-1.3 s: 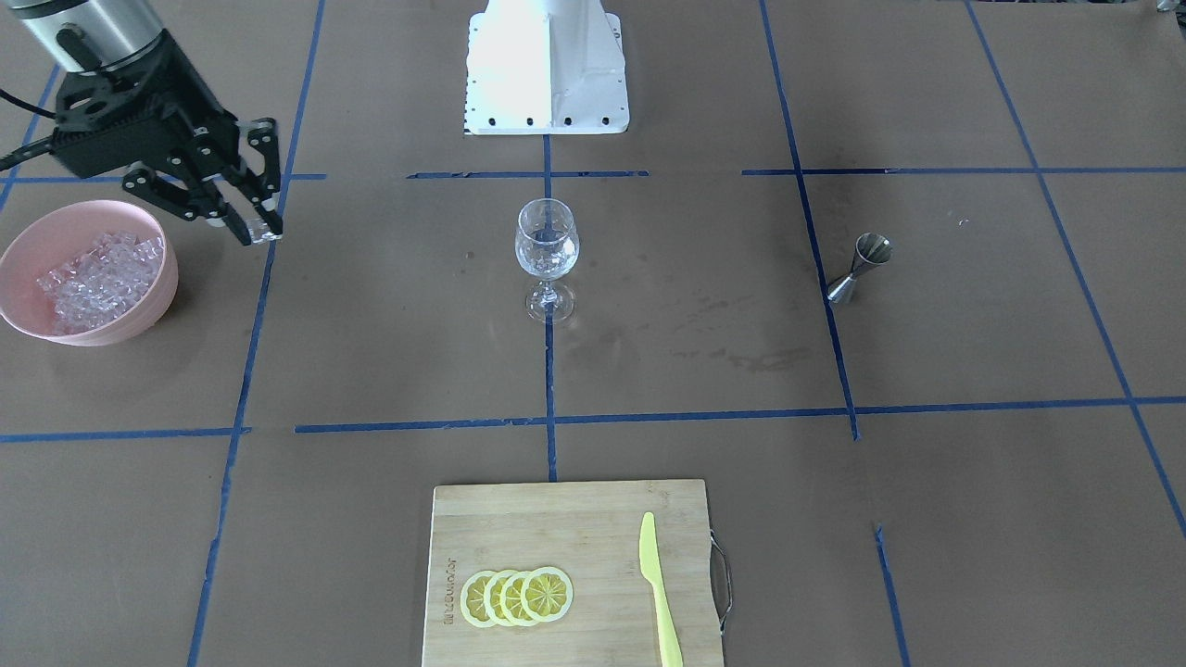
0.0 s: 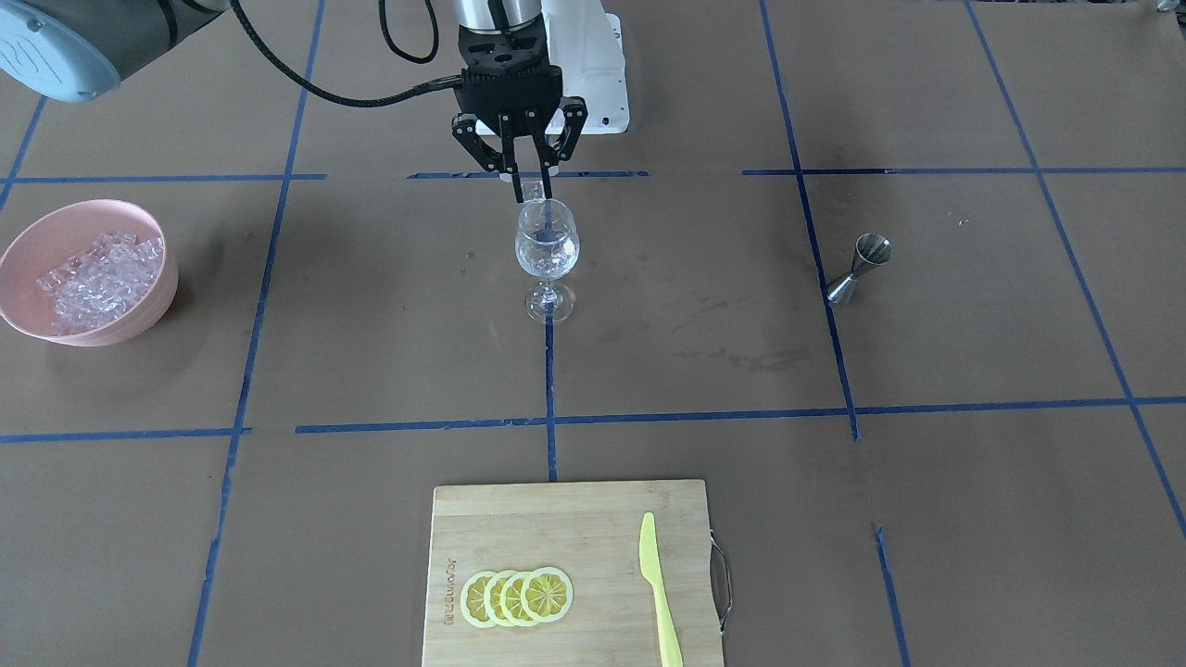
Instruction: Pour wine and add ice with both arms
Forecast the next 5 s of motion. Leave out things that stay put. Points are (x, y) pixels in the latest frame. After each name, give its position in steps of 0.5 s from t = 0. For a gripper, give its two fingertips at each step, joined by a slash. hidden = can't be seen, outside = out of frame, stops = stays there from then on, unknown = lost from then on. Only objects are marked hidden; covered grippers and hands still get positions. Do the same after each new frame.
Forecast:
clear ice cube: (534, 191) (538, 194) (541, 198) (542, 206) (545, 236) (547, 252) stops
robot's right gripper: (549, 196)/(525, 199) (557, 197)/(533, 201) (557, 203)/(534, 206) (557, 207)/(532, 210) (578, 197)/(512, 206) (562, 202)/(484, 213) (425, 244)/(342, 262) (198, 277)/(105, 304) outside outside outside

